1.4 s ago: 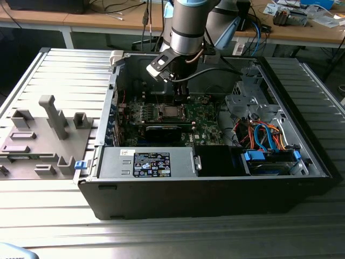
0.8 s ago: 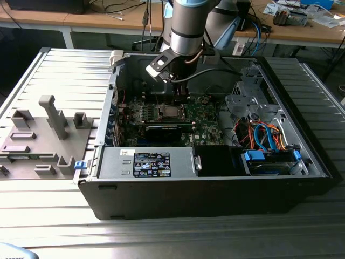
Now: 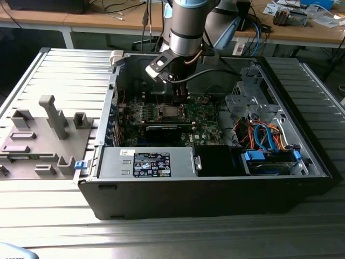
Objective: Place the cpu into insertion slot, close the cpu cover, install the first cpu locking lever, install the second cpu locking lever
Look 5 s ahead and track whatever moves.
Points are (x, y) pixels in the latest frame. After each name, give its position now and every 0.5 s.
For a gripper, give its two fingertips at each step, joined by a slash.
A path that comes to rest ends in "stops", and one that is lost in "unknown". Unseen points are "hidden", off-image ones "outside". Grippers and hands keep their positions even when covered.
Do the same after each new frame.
metal CPU socket cover: (183, 108) (182, 108) (181, 108) (180, 108) (179, 107) (178, 108) (175, 109) (173, 110) stops
gripper: (176, 106)/(176, 106) (176, 106)/(176, 106) (176, 106)/(176, 106) (175, 107)/(175, 107) (174, 107)/(174, 107) (170, 108)/(170, 108) (167, 110)/(167, 110) (166, 111)/(166, 111) (165, 112)/(165, 112) (166, 112)/(166, 112) (169, 111)/(169, 111)

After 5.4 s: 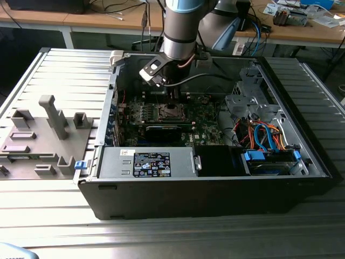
gripper: (171, 109)/(171, 108) (172, 106)/(172, 106) (173, 102)/(173, 102) stops

